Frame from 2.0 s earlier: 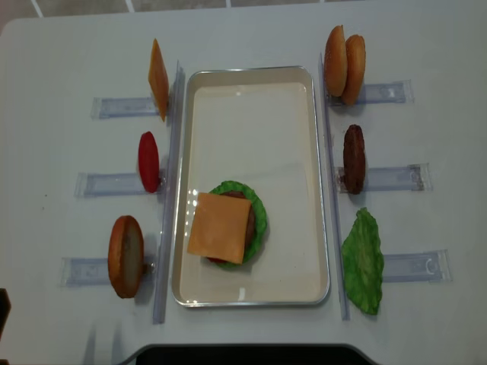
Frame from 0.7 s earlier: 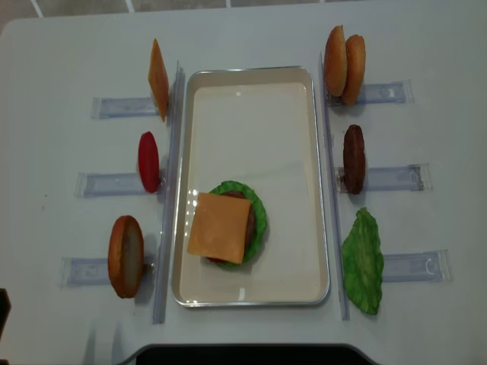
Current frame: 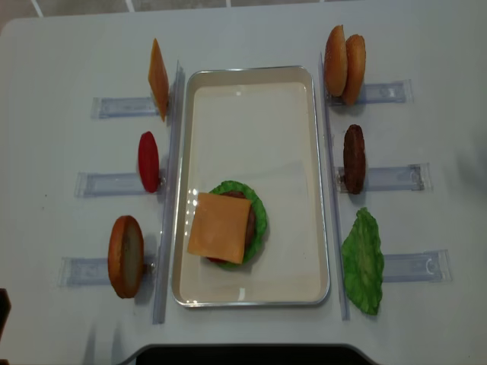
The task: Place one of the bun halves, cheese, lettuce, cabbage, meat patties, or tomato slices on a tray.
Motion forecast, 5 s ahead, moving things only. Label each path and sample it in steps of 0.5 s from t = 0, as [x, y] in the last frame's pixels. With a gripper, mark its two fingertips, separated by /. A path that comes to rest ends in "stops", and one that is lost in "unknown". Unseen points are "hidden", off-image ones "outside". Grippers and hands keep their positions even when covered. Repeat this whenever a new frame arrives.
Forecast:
sesame top bun half: [336, 61] [336, 61] [336, 61] [336, 61] [336, 61] [336, 61] [335, 60] [333, 58] [333, 58] [336, 54] [348, 35]
right gripper: outside outside [402, 15]/[433, 13] [341, 49]/[373, 44] [322, 43]/[358, 38] [316, 58]/[353, 53] [315, 64]/[350, 56] [319, 61]/[345, 54] [324, 60]/[343, 54] [329, 55]/[346, 50] [340, 34]/[358, 30]

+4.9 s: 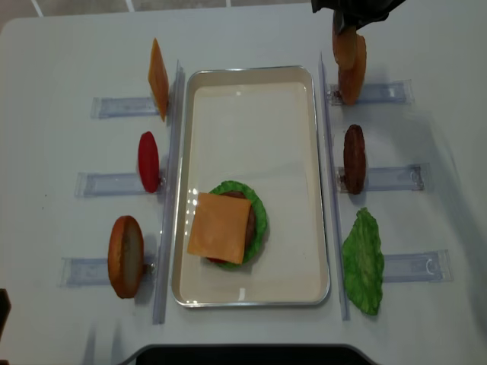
sesame top bun half: [345, 33] [359, 39] [358, 54] [373, 169] [326, 202] [262, 207] [215, 212] [214, 219] [190, 226] [200, 217] [202, 219]
right gripper: [337, 33]/[355, 30] [350, 35]/[368, 32] [349, 48]/[370, 46] [365, 165]/[380, 165] [321, 198]/[335, 198] [262, 202]/[276, 202] [218, 206]/[231, 207] [216, 212]/[229, 212] [190, 221]/[205, 220] [201, 210]/[215, 210] [203, 213]/[216, 213]

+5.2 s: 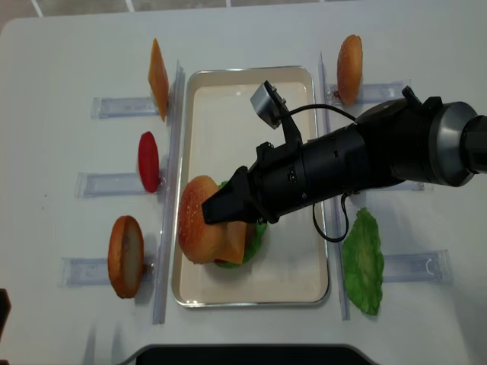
sesame top bun half: [202, 220] [204, 218] [211, 208] [212, 209] [212, 209] [207, 207] [208, 220] [208, 220] [211, 220] [213, 219] [218, 220]
right gripper: [204, 214]/[217, 214] [205, 212]/[218, 212] [212, 202]/[225, 202] [214, 203]/[226, 203] [213, 202]/[226, 202] [210, 200]/[222, 201] [211, 213]/[223, 214] [211, 213]/[223, 214] [213, 214]/[225, 214] [215, 213]/[227, 214] [221, 214]/[234, 214]

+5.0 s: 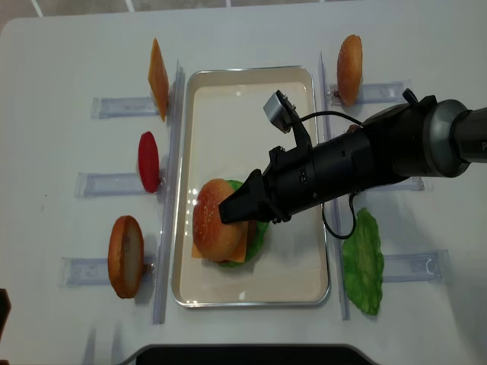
right gripper: [221, 214]/[234, 214] [226, 206]/[242, 210] [231, 199]/[250, 205] [330, 173]/[349, 180] [430, 146]/[448, 154] outside outside outside outside outside outside

